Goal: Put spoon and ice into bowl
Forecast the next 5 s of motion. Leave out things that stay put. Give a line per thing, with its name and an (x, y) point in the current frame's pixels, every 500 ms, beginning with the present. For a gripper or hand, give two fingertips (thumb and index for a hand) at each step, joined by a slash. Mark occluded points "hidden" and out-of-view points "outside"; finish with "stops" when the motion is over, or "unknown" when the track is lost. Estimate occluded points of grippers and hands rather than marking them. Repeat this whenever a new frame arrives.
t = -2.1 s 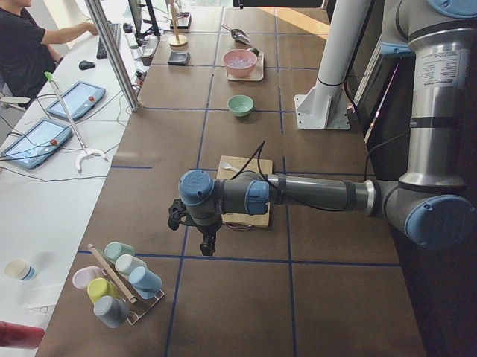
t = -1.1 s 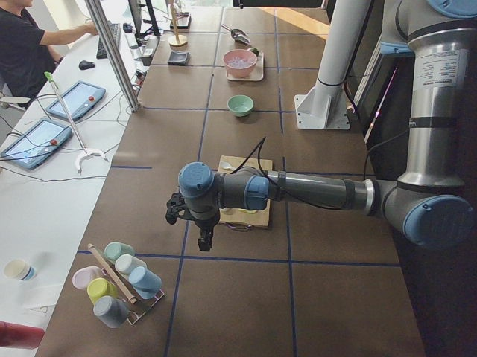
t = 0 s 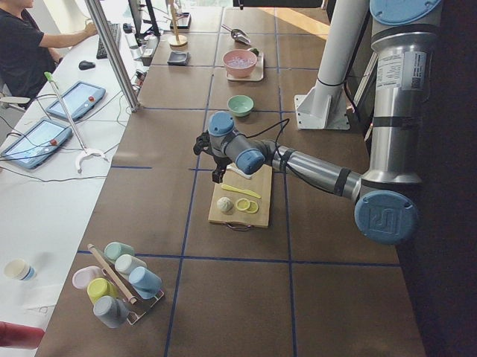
white plastic spoon: (236, 170) (236, 170) (236, 170) (236, 170) (237, 170) (237, 170) (242, 146) (247, 119) (250, 103) stops
robot's left gripper: (221, 181)/(230, 163) (230, 177)/(241, 162) (234, 174)/(244, 162) (232, 175)/(242, 163) (232, 175)/(240, 166) (236, 172)/(238, 170) (233, 146)/(234, 144) (247, 115)/(247, 113) (250, 102)/(250, 100) (247, 100)/(248, 98) (249, 101)/(250, 95)

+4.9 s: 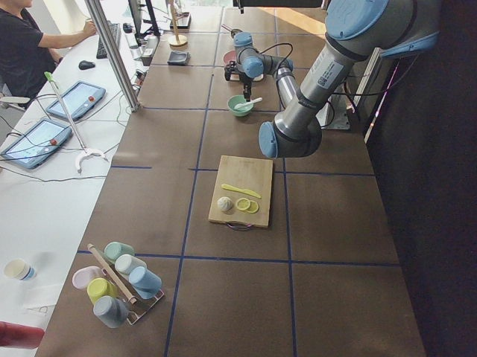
robot's right gripper: (243, 12)/(241, 8) (242, 22)/(241, 17) (238, 42)/(239, 36) (239, 58)/(239, 52) (242, 64)/(242, 57) (243, 65)/(242, 59) (242, 63)/(242, 61) (242, 64)/(242, 63) (247, 86)/(248, 84) (245, 96)/(246, 94) (242, 97)/(245, 94)

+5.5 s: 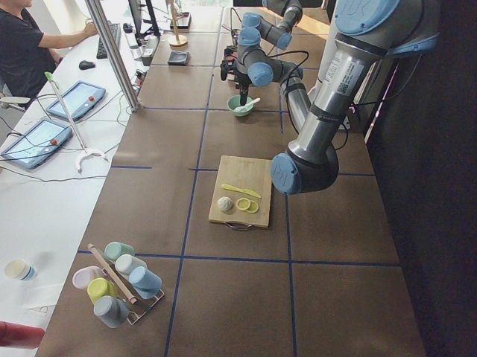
human hand on the right: (91, 24)/(98, 28) (92, 22)/(99, 26) (90, 21)/(98, 25) (89, 22)/(97, 24) (89, 23)/(96, 25) (79, 27)/(86, 30) (61, 34)/(67, 37) (55, 54)/(63, 61) (52, 74)/(63, 86) stops
robot's left gripper: (243, 106)/(244, 91) (238, 124)/(239, 108) (223, 148)/(228, 132) (202, 187)/(211, 169) (201, 224)/(209, 201) (207, 239)/(215, 214) (215, 248)/(222, 222) (221, 252)/(227, 226) (222, 252)/(228, 226) (223, 251)/(229, 225) (228, 255)/(233, 228)
robot's right gripper: (237, 84)/(243, 78) (235, 39)/(240, 35) (243, 14)/(243, 9) (248, 5)/outside (249, 3)/outside (247, 3)/outside stops

